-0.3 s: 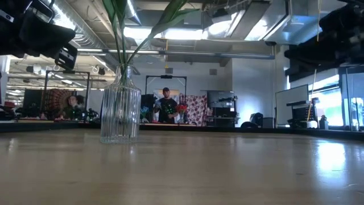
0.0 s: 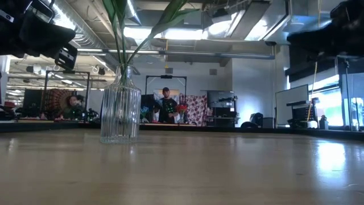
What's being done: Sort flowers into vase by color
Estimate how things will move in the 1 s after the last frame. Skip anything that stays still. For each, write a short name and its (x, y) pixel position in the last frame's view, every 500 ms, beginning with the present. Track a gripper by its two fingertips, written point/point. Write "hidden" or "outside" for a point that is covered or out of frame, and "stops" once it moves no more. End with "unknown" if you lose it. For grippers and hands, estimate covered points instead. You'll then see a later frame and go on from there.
right gripper: (287, 39)/(291, 36) (313, 34)/(318, 30) (317, 34)/(322, 29)

